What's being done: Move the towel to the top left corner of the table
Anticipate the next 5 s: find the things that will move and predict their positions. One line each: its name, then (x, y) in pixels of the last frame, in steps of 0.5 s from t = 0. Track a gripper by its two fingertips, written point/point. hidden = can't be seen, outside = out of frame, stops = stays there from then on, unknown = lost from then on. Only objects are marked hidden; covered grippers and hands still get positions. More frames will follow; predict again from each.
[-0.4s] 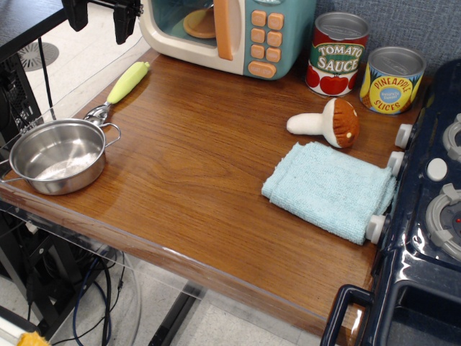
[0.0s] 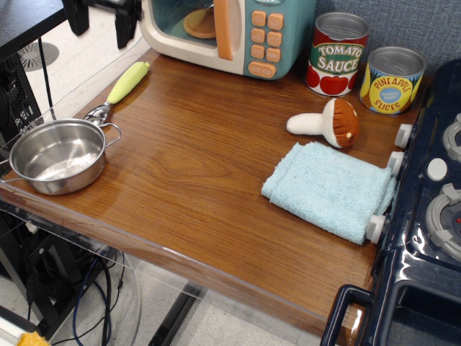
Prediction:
light blue towel: (329, 190) (329, 190) (329, 190) (329, 190) (329, 190) (330, 190) (327, 188) (308, 161) (256, 128) (199, 97) (178, 90)
plush mushroom toy: (328, 124) (328, 124) (328, 124) (328, 124) (328, 124) (328, 124) (328, 124) (328, 112) (313, 98) (294, 86) (290, 84)
black robot gripper: (79, 34)/(123, 47) (137, 60)/(178, 78) (194, 87)/(233, 109) (260, 121)/(293, 150) (294, 145)/(322, 180) (304, 168)/(327, 204) (301, 169)/(322, 204) (281, 145)/(301, 175) (229, 114)/(253, 140) (173, 86)/(200, 107) (151, 81)/(179, 101)

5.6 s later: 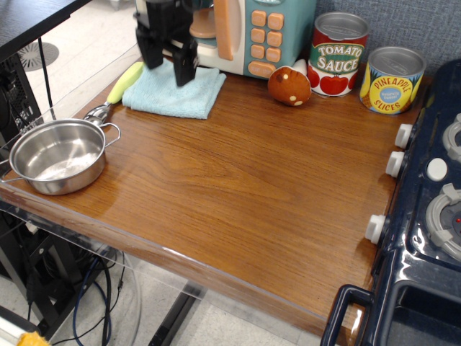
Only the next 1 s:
black robot gripper: (153, 68)/(184, 85) (150, 45)/(182, 63) (148, 32)/(181, 50)

